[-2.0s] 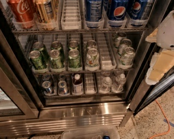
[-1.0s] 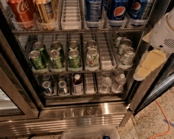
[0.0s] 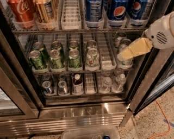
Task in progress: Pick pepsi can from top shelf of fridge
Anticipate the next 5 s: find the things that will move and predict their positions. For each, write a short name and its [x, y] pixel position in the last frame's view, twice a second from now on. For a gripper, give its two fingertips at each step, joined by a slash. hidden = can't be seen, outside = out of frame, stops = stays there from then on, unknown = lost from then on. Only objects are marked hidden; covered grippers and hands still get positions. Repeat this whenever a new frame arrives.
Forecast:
robot gripper with yellow fingers: [119, 57]/[142, 35] [117, 52]/[145, 31] [113, 49]/[143, 28] [104, 45]/[135, 26] [98, 41]/[130, 24] [95, 40]/[129, 23] [93, 40]/[128, 21] [94, 40]/[132, 21] [94, 37]/[133, 19] [95, 34]/[133, 18] [99, 30]/[130, 18]

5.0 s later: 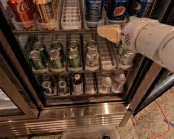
robot gripper with yellow fingers: [99, 30]/[130, 18] [100, 30]/[131, 18] [104, 29]/[132, 19] [106, 28]/[134, 20] [105, 26]/[134, 20] [104, 22]/[129, 17] [108, 18]/[125, 15] [107, 17]/[125, 14] [106, 17]/[125, 13] [106, 17]/[127, 13] [105, 16]/[129, 12]

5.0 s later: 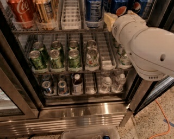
blue Pepsi can: [119, 11] [118, 10] [118, 10] [118, 10] [118, 9] [118, 8] [119, 6] [120, 2] [120, 2] [119, 2] [118, 1]
robot gripper with yellow fingers: [105, 16]/[129, 12] [106, 15]/[128, 11] [107, 13]/[128, 10] [107, 13]/[128, 10] [107, 12]/[128, 9] [107, 10]/[128, 7] [107, 8]/[128, 5] [109, 2]/[129, 0] [110, 2]/[128, 0] [110, 1]/[128, 0] [109, 1]/[126, 0]

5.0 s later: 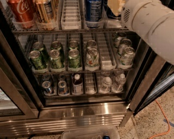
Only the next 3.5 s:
blue Pepsi can: [118, 1] [115, 2] [120, 6] [125, 12] [128, 15] [127, 15] [126, 14] [126, 16]
robot gripper with yellow fingers: [109, 1]/[126, 0] [105, 2]/[122, 0] [111, 7]/[125, 2] [115, 14]/[128, 8] [117, 20]/[130, 13] [117, 20]/[129, 13] [116, 19]/[127, 12] [116, 21]/[127, 14]

